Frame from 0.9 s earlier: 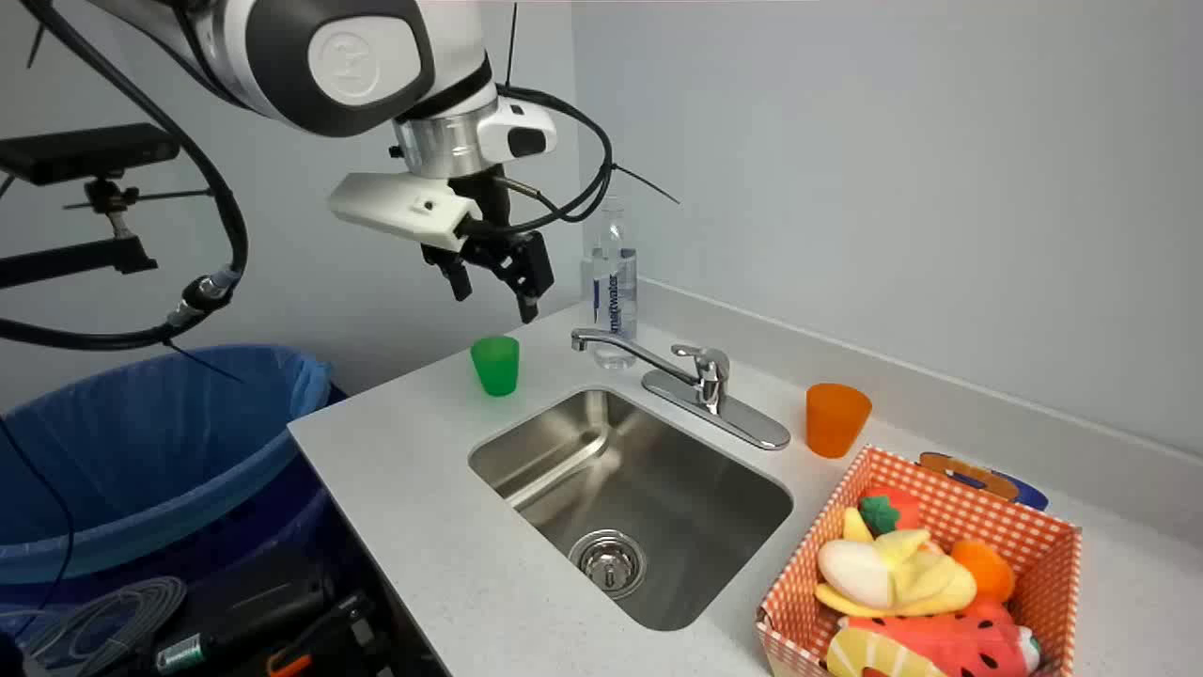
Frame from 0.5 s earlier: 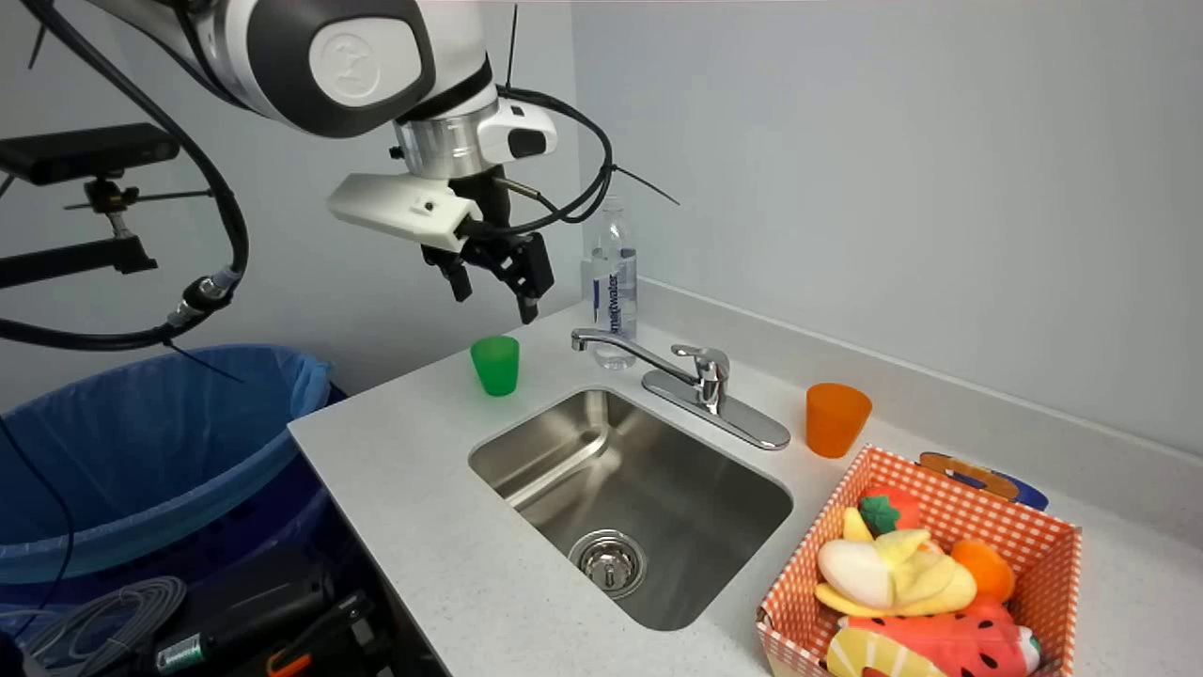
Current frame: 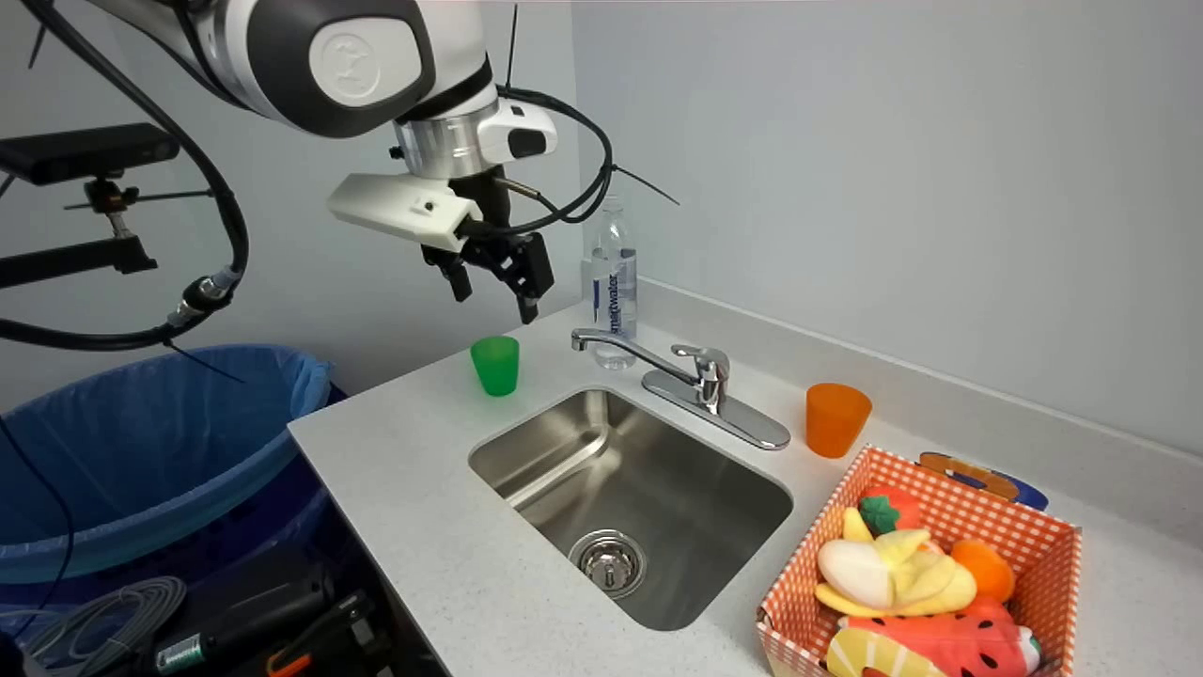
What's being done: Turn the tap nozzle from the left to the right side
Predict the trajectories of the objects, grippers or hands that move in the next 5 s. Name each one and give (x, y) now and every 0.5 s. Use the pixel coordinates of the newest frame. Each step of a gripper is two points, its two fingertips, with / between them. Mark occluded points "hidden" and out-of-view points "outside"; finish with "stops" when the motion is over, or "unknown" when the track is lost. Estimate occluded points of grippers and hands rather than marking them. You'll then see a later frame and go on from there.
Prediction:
gripper: (528, 318)/(467, 299) (528, 319)/(467, 299) (534, 322)/(474, 302) (562, 312)/(504, 295) (593, 300)/(538, 285) (639, 291)/(585, 274) (652, 291)/(603, 270) (627, 321)/(597, 293) (590, 318)/(569, 286) (570, 324)/(553, 298) (567, 326)/(560, 319)

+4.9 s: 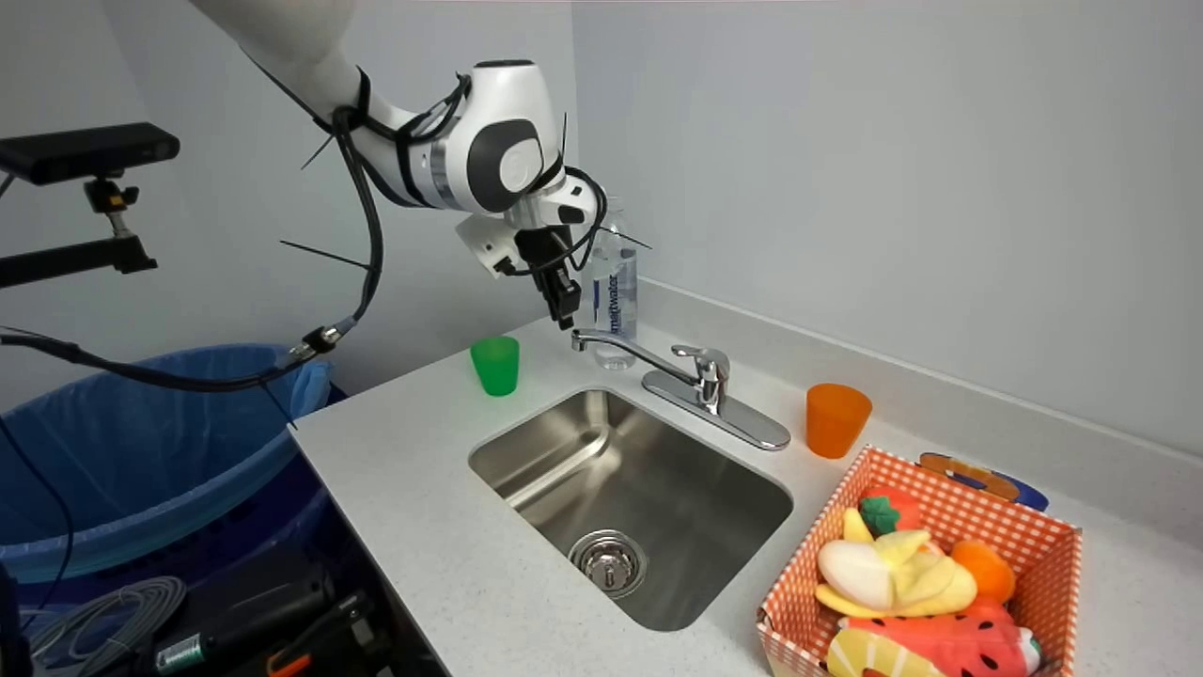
chrome tap nozzle: (633, 352) (633, 352) (633, 352) (635, 355) (639, 364) (639, 365) (639, 365) (639, 365) (639, 365) (649, 372) (661, 381)
gripper: (566, 326)/(558, 317) (577, 326)/(577, 326) (595, 337)/(594, 337) (594, 335)/(593, 334) (620, 350)/(620, 349) (630, 365)/(630, 365) (601, 322)/(601, 322) (593, 336)/(593, 336) (590, 359)/(590, 359) (602, 371)/(602, 371) (623, 378)/(623, 377)

